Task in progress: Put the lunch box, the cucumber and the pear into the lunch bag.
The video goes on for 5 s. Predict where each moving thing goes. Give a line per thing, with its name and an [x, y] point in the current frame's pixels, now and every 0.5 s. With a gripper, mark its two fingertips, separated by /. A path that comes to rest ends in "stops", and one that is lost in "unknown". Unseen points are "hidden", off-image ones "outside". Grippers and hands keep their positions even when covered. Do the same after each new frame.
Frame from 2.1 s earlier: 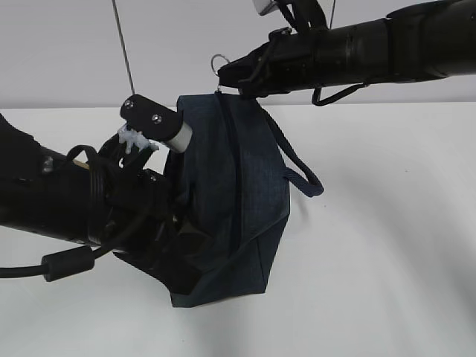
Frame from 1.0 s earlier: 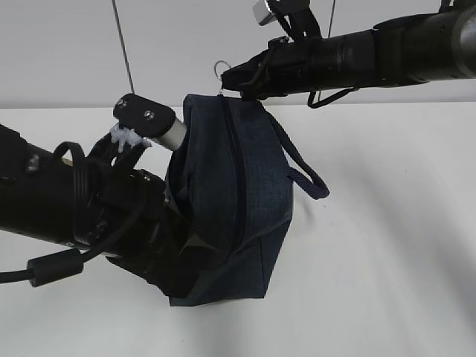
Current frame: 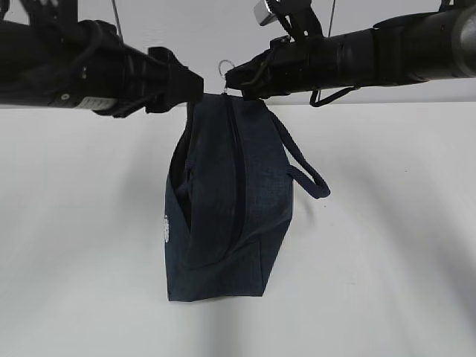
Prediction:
dark blue lunch bag: [227, 196] [227, 196] [227, 196] [225, 197] [222, 198] [218, 199] [217, 203] [215, 207] [212, 209] stops
robot's left gripper: [171, 92]/[200, 90] [207, 95]/[232, 92] [187, 95]/[210, 89] [197, 109]/[215, 105] [201, 114]/[203, 114] [199, 120]/[201, 120] [200, 124]/[201, 124] [196, 126]/[198, 126] [196, 132]/[198, 132] [193, 125]/[195, 125] [195, 121]/[197, 121]
robot's right gripper: [233, 79]/[233, 79] [233, 79]/[233, 79] [233, 79]/[233, 79] [233, 79]/[233, 79] [233, 81]/[233, 81] [237, 83]/[237, 83] [240, 94]/[240, 94] [242, 95]/[242, 95] [240, 109]/[240, 109] [242, 113]/[242, 113] [250, 112]/[250, 112]

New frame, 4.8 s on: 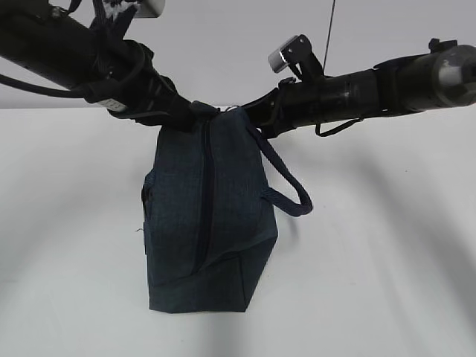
dark blue lunch bag: [209, 209] [212, 207] [215, 205] [215, 204] [213, 203] [211, 201] [211, 200] [214, 198] [216, 196] stops
robot's left gripper: [193, 122]/[195, 122] [208, 116]/[209, 117] [217, 118]/[218, 119] [219, 114]/[220, 114] [219, 111]/[220, 112] [206, 108]/[208, 108] [205, 115]/[209, 115] [195, 96]/[216, 95] [212, 80]/[232, 78] [232, 100]/[241, 99] [242, 99]/[243, 99]
robot's right gripper: [244, 118]/[244, 118] [258, 108]/[258, 108] [264, 107]/[264, 107] [267, 119]/[267, 119] [268, 122]/[268, 122] [268, 122]/[268, 122] [277, 117]/[277, 117] [274, 110]/[274, 110] [269, 109]/[269, 109] [269, 109]/[269, 109] [276, 116]/[276, 116]

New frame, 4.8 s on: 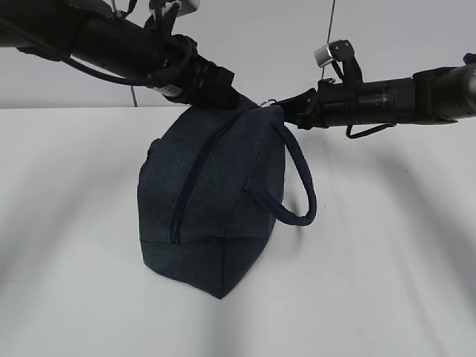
dark blue lunch bag: [213, 195] [213, 192] [210, 187] stops
robot's left gripper: [237, 102]/[238, 102] [244, 99]/[245, 99] [240, 87]/[241, 87] [237, 84]/[238, 84] [237, 88]/[238, 88] [223, 92]/[239, 88] [200, 70]/[221, 72] [148, 76]/[172, 84] [81, 109]/[107, 120] [57, 104]/[88, 113] outside/[14, 25]
robot's right gripper: [272, 113]/[272, 113] [277, 119]/[277, 119] [278, 118]/[278, 118] [276, 120]/[276, 120] [277, 120]/[288, 113] [285, 101]/[302, 94] [300, 110]/[318, 105] [352, 138]/[377, 134] [398, 163]/[430, 160] [394, 99]/[429, 102] outside

